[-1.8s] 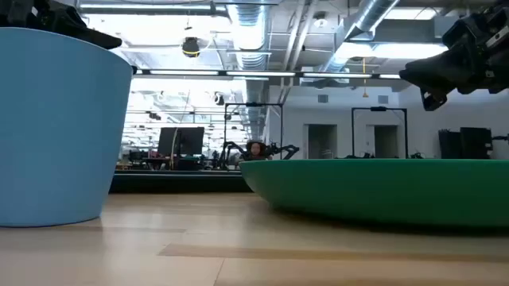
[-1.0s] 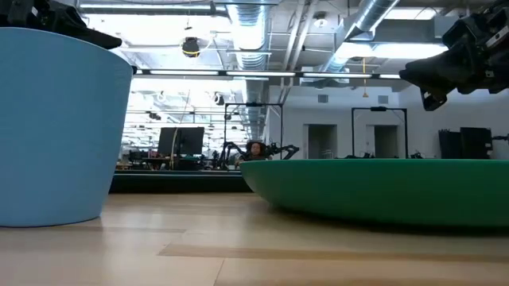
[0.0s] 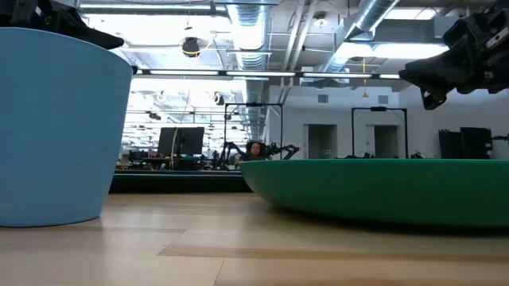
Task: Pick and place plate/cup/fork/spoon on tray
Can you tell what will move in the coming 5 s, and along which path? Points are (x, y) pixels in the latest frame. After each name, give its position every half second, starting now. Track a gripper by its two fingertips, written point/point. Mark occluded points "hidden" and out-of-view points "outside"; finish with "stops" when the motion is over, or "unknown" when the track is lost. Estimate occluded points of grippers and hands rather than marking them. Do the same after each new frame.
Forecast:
blue cup: (52, 126) (52, 126) (52, 126) (54, 126) (56, 126) (65, 117) (86, 94) (107, 72) (123, 90) (119, 118) (114, 146)
robot's left gripper: (135, 71)/(123, 46) (137, 65)/(127, 38) (140, 25)/outside (140, 58)/(128, 17) (127, 110)/(108, 72) (125, 121)/(106, 98) (108, 115)/(107, 113) (123, 66)/(123, 66) (145, 82)/(145, 82) (118, 114)/(118, 114) (104, 135)/(104, 135)
robot's right gripper: (406, 71)/(399, 78) (402, 29)/(396, 42) (397, 42)/(393, 54) (396, 50)/(392, 61) (395, 59)/(392, 70) (395, 61)/(392, 72) (395, 62)/(392, 72) (395, 63)/(392, 74) (395, 69)/(393, 80) stops

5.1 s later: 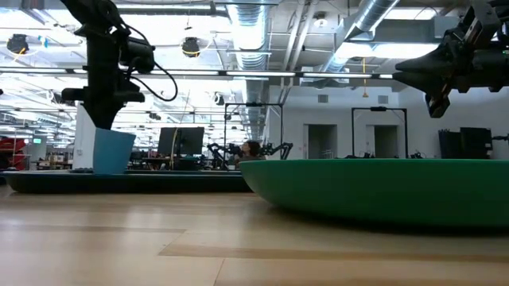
robot's left gripper: (104, 135)/(104, 135) (106, 135)/(106, 135) (107, 135)/(107, 135) (105, 135)/(109, 135) (99, 135)/(112, 136) (98, 131)/(115, 132) (109, 106)/(125, 103) (138, 39)/(143, 17) outside (244, 3)/outside (227, 101)/(255, 58)
robot's right gripper: (395, 69)/(392, 79) (395, 69)/(392, 79) (395, 69)/(392, 79) (395, 69)/(392, 79) (396, 68)/(392, 80) (397, 63)/(391, 88) (392, 85)/(391, 109) (373, 77)/(376, 95) (378, 129)/(385, 139) (367, 126)/(374, 137) (367, 127)/(374, 139)

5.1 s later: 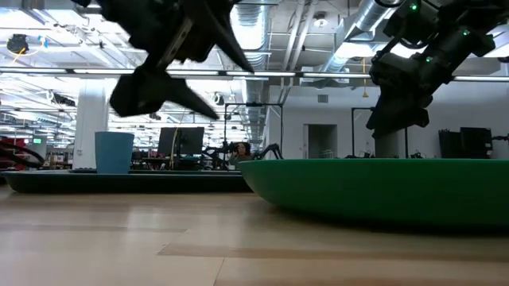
green plate: (399, 190) (399, 190) (402, 189) (393, 170) (396, 89) (263, 111) (179, 138) (153, 152) (138, 156) (128, 157) (132, 168)
robot's left gripper: (219, 117)/(250, 77) (221, 179)/(258, 146) (250, 179)/(265, 167) (250, 187)/(251, 187) (261, 153)/(261, 153) (164, 102)/(164, 102) (107, 114)/(107, 114) (78, 135)/(78, 135) (65, 142)/(66, 142) (53, 143)/(57, 143) (52, 139)/(70, 139)
robot's right gripper: (367, 127)/(374, 139) (368, 128)/(374, 138) (366, 127)/(372, 137) (362, 123)/(368, 134) stops

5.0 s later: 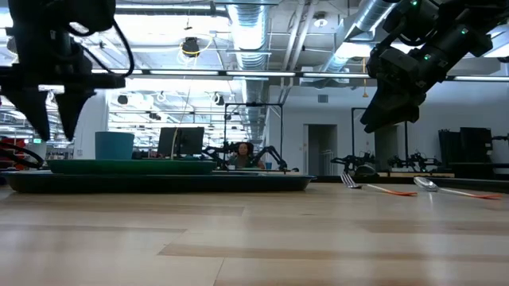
fork with orange handle: (378, 187) (378, 187) (377, 187) (373, 183) (363, 166) (353, 148) (317, 130) (254, 142) (251, 168) (251, 176) (250, 178)
robot's left gripper: (52, 139)/(70, 139) (145, 79)/(159, 72) (174, 60)/(186, 50) (175, 60)/(187, 50) (175, 60)/(187, 50) (175, 60)/(187, 50) (175, 54)/(186, 45) (171, 37)/(181, 26) (166, 26)/(175, 13) stops
robot's right gripper: (361, 122)/(366, 133) (377, 174)/(388, 174) (368, 190)/(379, 190) (359, 176)/(370, 178) (367, 194)/(372, 193) (365, 182)/(365, 182) (302, 124)/(302, 124) (246, 138)/(246, 138) (241, 167)/(241, 167) (246, 175)/(247, 175) (248, 189)/(251, 188)

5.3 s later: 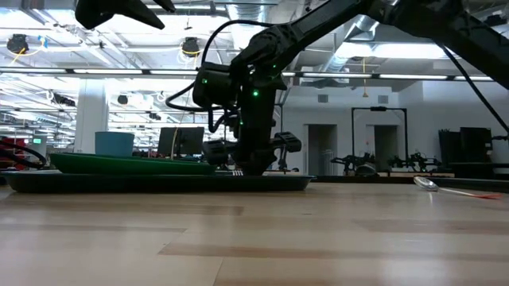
spoon with orange handle: (455, 190) (455, 190) (455, 190) (455, 190) (455, 190) (450, 190) (446, 190) (443, 190) (441, 189) (383, 151) (303, 133)
robot's right gripper: (247, 189)/(253, 188) (241, 188)/(256, 185) (260, 143)/(273, 140) (385, 158)/(399, 153) (431, 185)/(452, 184) (426, 183)/(445, 181) (429, 192)/(448, 188) (433, 195)/(440, 194) (428, 187)/(429, 187) (368, 150)/(368, 150) (292, 133)/(292, 133)

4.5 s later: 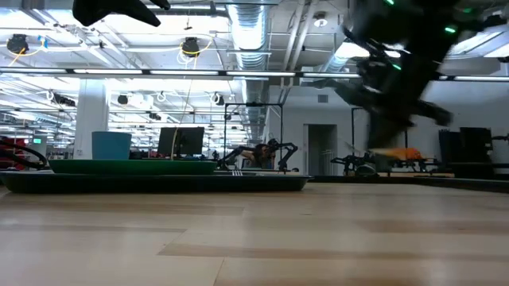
spoon with orange handle: (383, 151) (303, 133) (277, 162) (277, 176) stops
robot's left gripper: (161, 24)/(169, 11) (161, 24)/(169, 11) (161, 24)/(168, 11) (160, 25)/(168, 12) (160, 26)/(167, 14) (158, 18)/(165, 5) outside outside outside (108, 18)/(98, 1) (108, 54)/(97, 42)
robot's right gripper: (368, 150)/(368, 150) (292, 133)/(292, 133) (268, 161)/(268, 161) (269, 180)/(269, 180) (265, 181)/(271, 180) (261, 133)/(270, 134) (305, 37)/(310, 41) (349, 33)/(349, 43) (408, 9)/(406, 18) (397, 59)/(396, 65) (397, 75)/(396, 81)

